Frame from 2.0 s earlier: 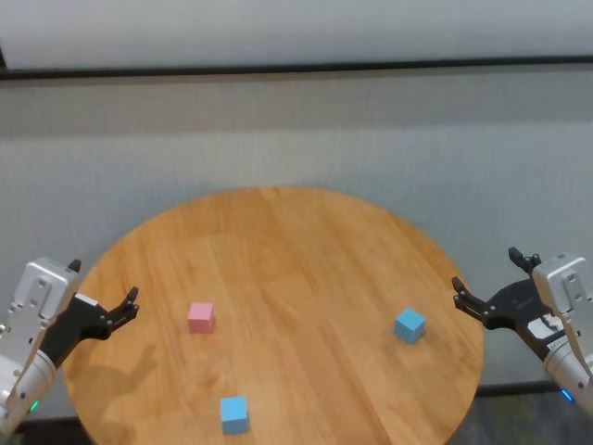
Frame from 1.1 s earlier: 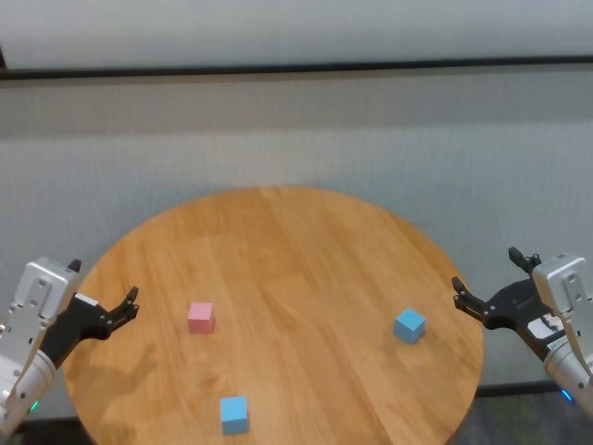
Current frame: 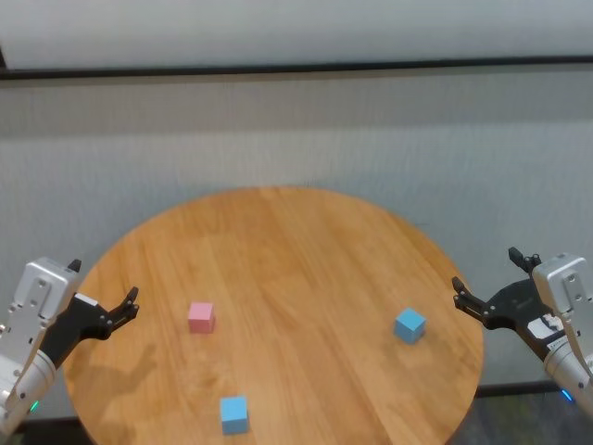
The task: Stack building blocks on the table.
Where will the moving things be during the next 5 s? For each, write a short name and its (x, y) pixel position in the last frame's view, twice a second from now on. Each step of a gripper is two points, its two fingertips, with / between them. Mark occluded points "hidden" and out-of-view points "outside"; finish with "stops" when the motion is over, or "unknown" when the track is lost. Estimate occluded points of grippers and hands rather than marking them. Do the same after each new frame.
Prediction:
robot's left gripper: (75, 255)/(129, 282) (93, 249)/(146, 279) (159, 248)/(207, 290) (212, 271)/(256, 320) (224, 297)/(263, 346) (222, 328)/(257, 378) (233, 357)/(265, 409) (238, 370)/(268, 422) (235, 368)/(265, 417) (233, 369)/(262, 420) (234, 374)/(262, 425)

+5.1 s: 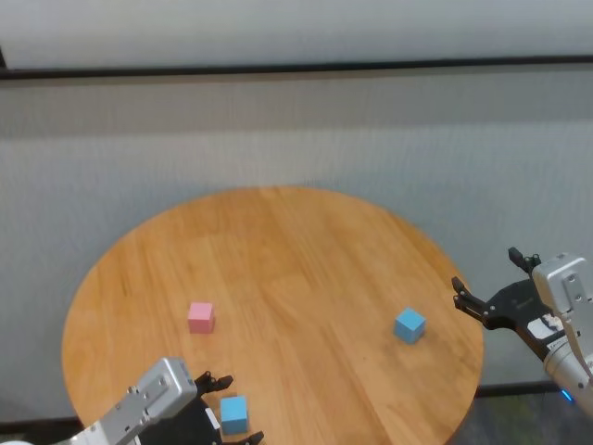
light blue cube: (233, 414) (233, 414) (240, 417) (243, 394) (267, 337) (294, 317) (303, 309) (303, 309) (298, 311) (289, 311) (284, 314)
robot's left gripper: (235, 375)/(263, 426) (241, 383)/(263, 425) (245, 392)/(259, 418) (248, 365)/(261, 383) (271, 319)/(285, 335) (294, 297)/(309, 313) (303, 292)/(318, 305) (304, 294)/(319, 306) (297, 295)/(312, 307) (289, 295)/(304, 307) (284, 296)/(301, 310)

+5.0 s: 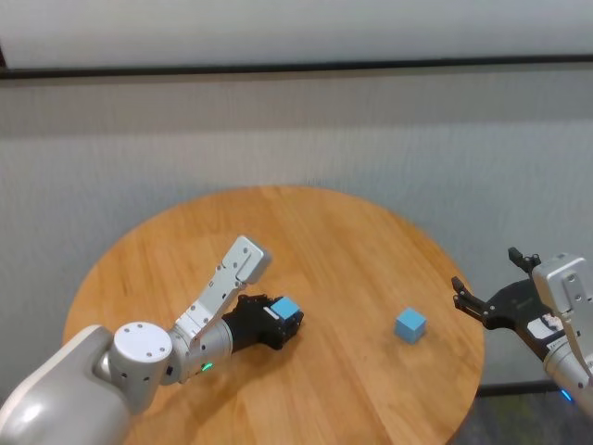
robot's left gripper: (284, 296)/(301, 310) (275, 283)/(302, 306) (241, 264)/(279, 293) (203, 271)/(244, 305) (188, 279)/(229, 315) stops
robot's right gripper: (456, 282)/(508, 256) (456, 282)/(508, 256) (456, 282)/(508, 256) (456, 282)/(508, 256) (456, 282)/(508, 256) (442, 284)/(493, 258) (417, 293)/(465, 270) (411, 305)/(456, 285) (406, 315)/(449, 294) (404, 319)/(446, 298) (401, 322)/(442, 302)

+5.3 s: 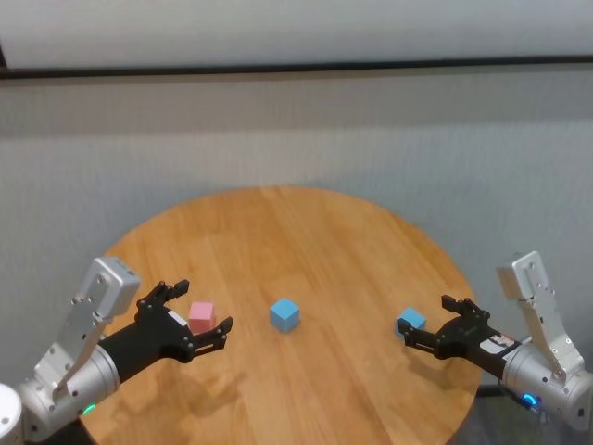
light blue cube: (410, 325) (410, 325) (410, 325) (410, 325) (410, 325) (410, 325) (410, 325) (410, 325) (410, 325) (411, 323) (405, 311)
robot's right gripper: (400, 325)/(441, 305) (400, 327)/(440, 308) (398, 327)/(438, 309) (393, 328)/(432, 311) (390, 330)/(429, 312) (389, 329)/(428, 311) (388, 329)/(426, 310) (388, 329)/(424, 312) (393, 326)/(420, 313) (398, 323)/(414, 315) (391, 308)/(406, 300)

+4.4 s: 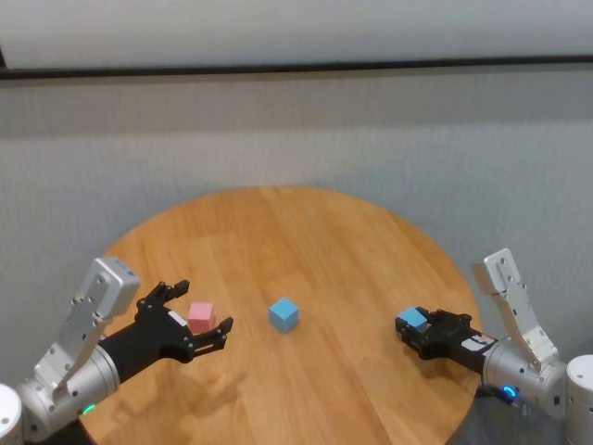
light blue cube: (411, 324) (409, 317) (393, 289) (347, 272) (329, 277) (311, 282) (296, 287) (294, 292) (292, 297) stops
robot's right gripper: (398, 324)/(416, 315) (394, 312)/(408, 305) (372, 288)/(386, 280) (332, 275)/(347, 266) (304, 280)/(318, 270) (290, 286)/(304, 276) (280, 289)/(294, 279) (276, 294)/(290, 284) (277, 301)/(291, 291) stops

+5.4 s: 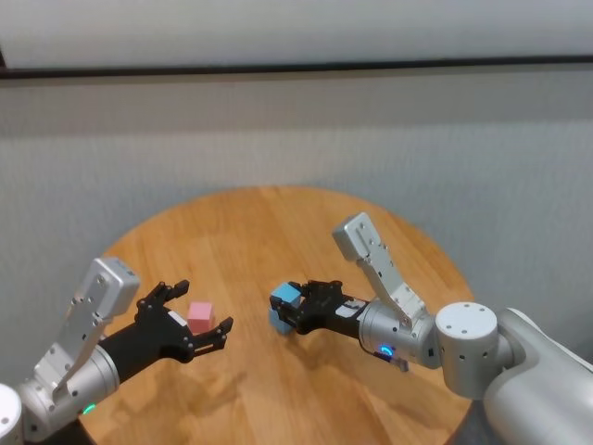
robot's left gripper: (186, 278)/(227, 313) (186, 278)/(227, 313) (186, 278)/(227, 313) (186, 278)/(227, 313) (186, 278)/(227, 313) (186, 278)/(227, 313) (186, 278)/(227, 313) (186, 278)/(227, 313) (186, 278)/(227, 313) (183, 277)/(224, 311) (173, 276)/(215, 306)
robot's right gripper: (272, 303)/(286, 293) (271, 301)/(285, 291) (272, 302)/(285, 292) (273, 304)/(286, 294) (273, 304)/(286, 294) (270, 305)/(289, 291) (272, 293)/(303, 271) (309, 267)/(348, 242) (358, 268)/(399, 245) (370, 277)/(411, 253) (369, 275)/(410, 251)

